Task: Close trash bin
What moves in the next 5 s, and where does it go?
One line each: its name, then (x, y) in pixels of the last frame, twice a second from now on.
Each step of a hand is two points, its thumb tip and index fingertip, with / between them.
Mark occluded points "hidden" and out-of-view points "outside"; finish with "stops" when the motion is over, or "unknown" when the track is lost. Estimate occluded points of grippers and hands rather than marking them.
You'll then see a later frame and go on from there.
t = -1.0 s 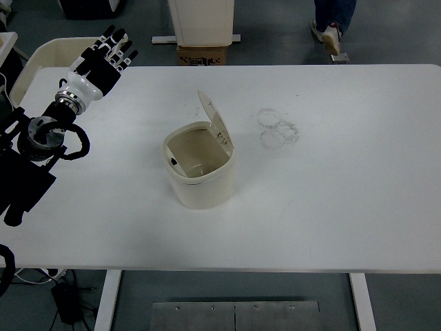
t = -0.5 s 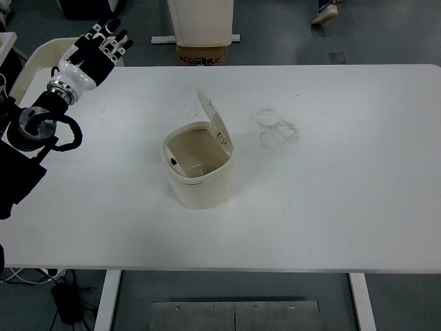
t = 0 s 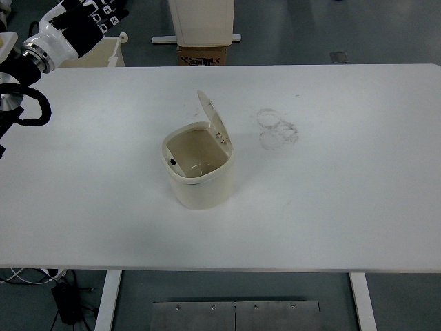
black and white robot hand: (127, 12)/(130, 0) (173, 13)/(170, 0) (212, 64)/(226, 14) (212, 128)/(251, 68) (191, 139)/(234, 83) (174, 159)/(221, 103) (162, 174)/(207, 122) (161, 185)/(204, 135) (162, 188)/(203, 138) (165, 173)/(205, 120) (169, 98)/(196, 58)

